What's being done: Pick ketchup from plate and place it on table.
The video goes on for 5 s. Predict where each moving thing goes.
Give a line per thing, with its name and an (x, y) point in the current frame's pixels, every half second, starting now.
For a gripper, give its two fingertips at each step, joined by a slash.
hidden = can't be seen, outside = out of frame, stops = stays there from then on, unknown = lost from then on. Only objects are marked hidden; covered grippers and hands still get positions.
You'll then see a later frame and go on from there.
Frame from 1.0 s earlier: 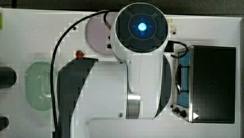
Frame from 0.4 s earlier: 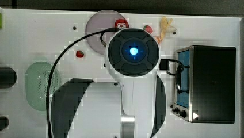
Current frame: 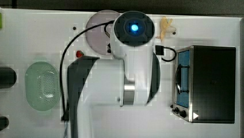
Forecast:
red ketchup bottle: hidden hidden hidden hidden hidden hidden hidden (120, 37) hidden (132, 57) (130, 77)
gripper: (133, 71)/(117, 54) (130, 64)/(115, 51) (128, 51)/(111, 44) (125, 47)/(109, 44) (126, 41)/(111, 40) (126, 35)/(112, 34) (123, 34)/(112, 33) (123, 41)/(112, 40) (133, 42)/(118, 40) (142, 64)/(128, 60) (137, 83)/(126, 80)

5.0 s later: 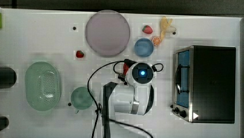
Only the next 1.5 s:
gripper: (137, 83)/(126, 79) (135, 82)/(124, 79) (138, 77)/(123, 72) (138, 72)/(121, 60)

